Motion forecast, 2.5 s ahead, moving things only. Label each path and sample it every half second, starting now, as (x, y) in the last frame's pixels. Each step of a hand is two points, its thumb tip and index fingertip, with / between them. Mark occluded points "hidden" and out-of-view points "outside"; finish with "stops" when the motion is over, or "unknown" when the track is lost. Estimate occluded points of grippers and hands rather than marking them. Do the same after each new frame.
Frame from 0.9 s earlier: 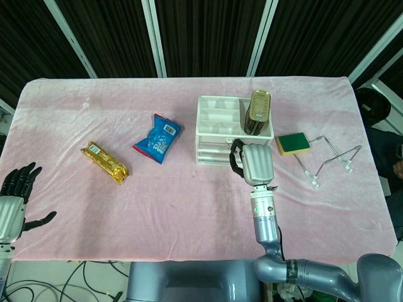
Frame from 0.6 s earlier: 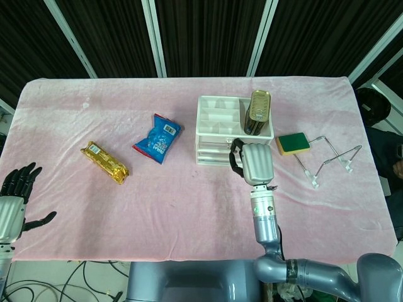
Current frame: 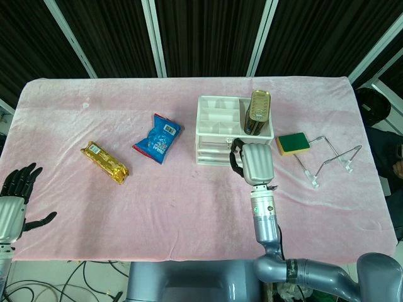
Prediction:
right robot hand: (232, 153)/(233, 150) (232, 153)/(233, 150) (230, 152)/(232, 150) (228, 155)/(229, 150) (227, 156)/(227, 147) (234, 171)/(232, 158)

